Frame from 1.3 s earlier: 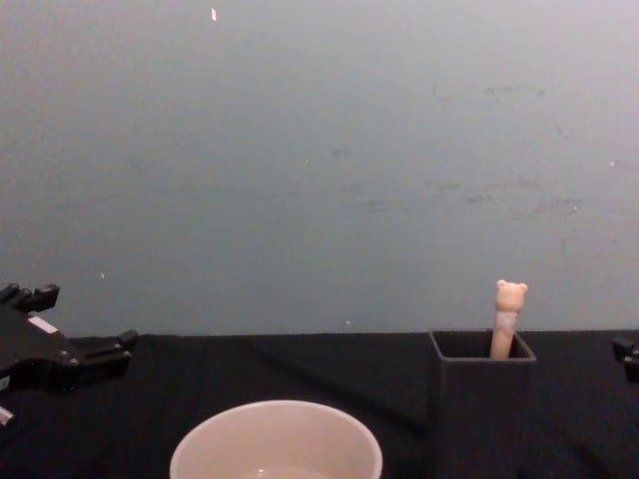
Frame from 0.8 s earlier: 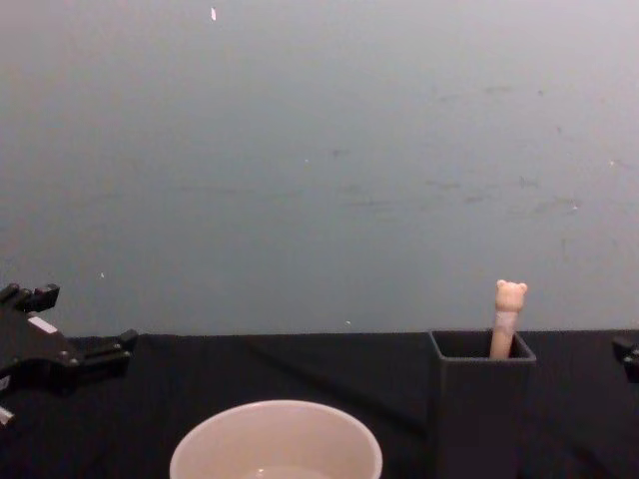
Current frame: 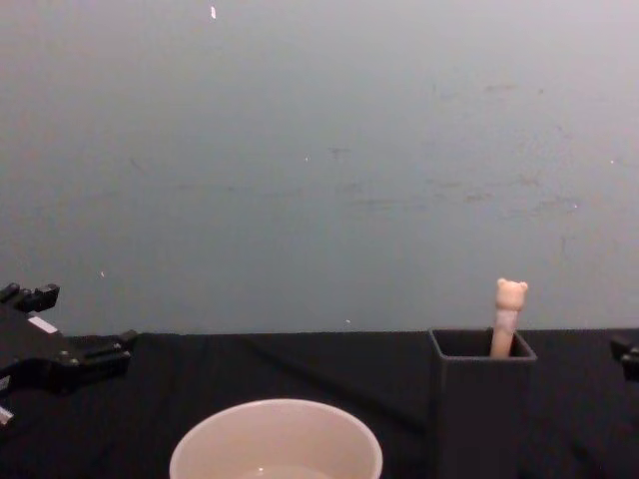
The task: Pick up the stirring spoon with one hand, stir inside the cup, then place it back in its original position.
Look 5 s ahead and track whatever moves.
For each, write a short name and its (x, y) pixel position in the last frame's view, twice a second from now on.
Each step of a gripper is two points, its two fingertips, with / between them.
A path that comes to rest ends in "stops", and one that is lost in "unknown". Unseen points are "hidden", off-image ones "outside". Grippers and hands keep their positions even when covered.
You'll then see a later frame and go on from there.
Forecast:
robot's right gripper: (622, 351)/outside (624, 303)/outside (582, 223)/outside (524, 253)/(588, 239) (489, 294)/(551, 276) (481, 309)/(542, 291) (479, 313)/(538, 295) (479, 313)/(538, 295) (484, 310)/(530, 296) (501, 306)/(519, 300) (504, 305)/(518, 301)

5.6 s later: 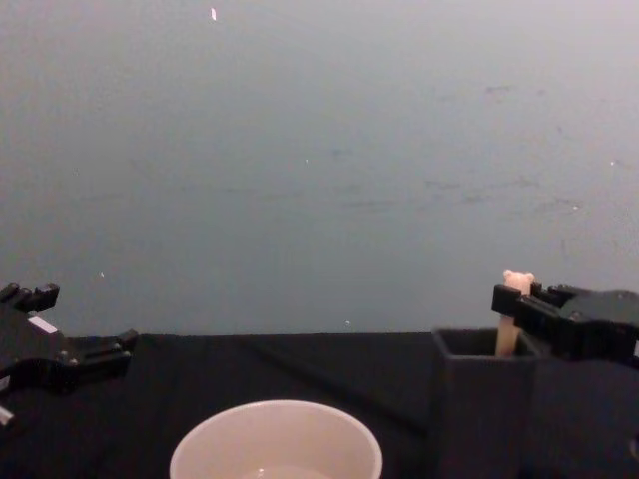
metal spoon with bear-shaped handle: (498, 389) (494, 359) (497, 289) (487, 219) (441, 196) (380, 249) (355, 323) (329, 372) (304, 401) (279, 426) (260, 430)
robot's right gripper: (501, 299)/(516, 294) (500, 267)/(514, 263) (511, 203)/(525, 200) (515, 117)/(529, 116) (466, 78)/(480, 79) (389, 140)/(404, 137) (354, 220)/(369, 214) (325, 265)/(340, 255) (296, 296)/(310, 284) (266, 323)/(280, 310) (245, 342)/(260, 329)

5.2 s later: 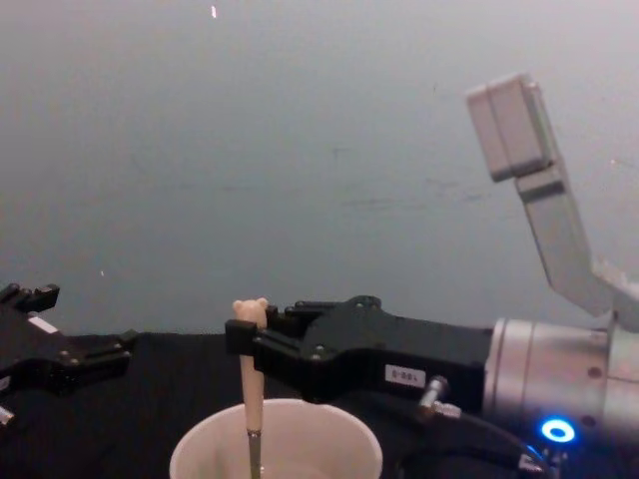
metal spoon with bear-shaped handle: (254, 426) (286, 397) (319, 421) (278, 455) (262, 420) (294, 403) (305, 425) (264, 458) (261, 417) (294, 410) (285, 433)
robot's right gripper: (240, 333)/(255, 321) (271, 307)/(286, 297) (304, 328)/(318, 316) (268, 359)/(282, 344) (237, 327)/(252, 315) (285, 304)/(298, 293) (306, 330)/(319, 317) (246, 362)/(261, 347) (239, 328)/(254, 315) (286, 318)/(299, 307) (288, 341)/(301, 327)

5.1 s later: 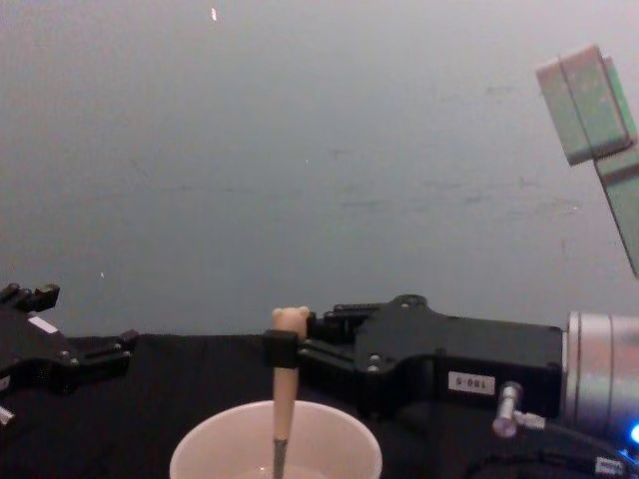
metal spoon with bear-shaped handle: (281, 439) (250, 453) (264, 415) (293, 380) (313, 334) (319, 271) (364, 232) (417, 199) (468, 193) (499, 202) (504, 235)
robot's right gripper: (279, 345)/(292, 330) (235, 358)/(249, 342) (248, 327)/(262, 315) (293, 309)/(307, 298) (308, 230)/(322, 223) (321, 167)/(336, 162) (366, 116)/(380, 113) (434, 98)/(447, 97) (492, 94)/(504, 94) (523, 98)/(536, 98) (522, 138)/(535, 136)

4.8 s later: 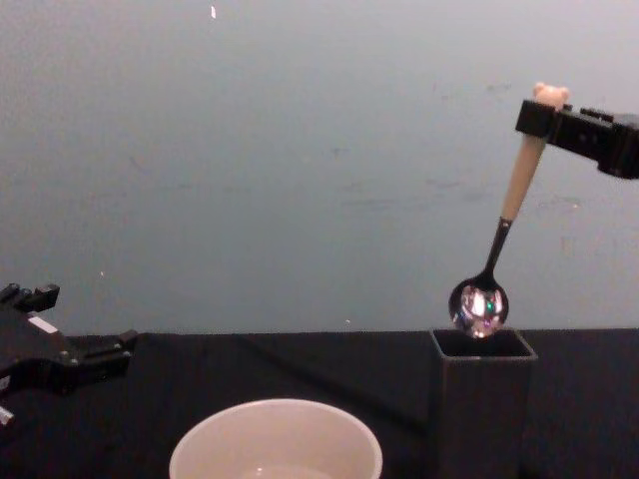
metal spoon with bear-shaped handle: (507, 219) (499, 260) (491, 307) (490, 355) (491, 382) (491, 387) (488, 390) stops
robot's right gripper: (526, 120)/(539, 119) (513, 159)/(526, 157) (496, 214)/(508, 209) (488, 269)/(501, 264) (488, 295)/(500, 289) (487, 299)/(500, 293) (487, 298)/(500, 292) (472, 302)/(508, 286) (468, 292)/(521, 268) (531, 160)/(607, 141) (581, 282)/outside

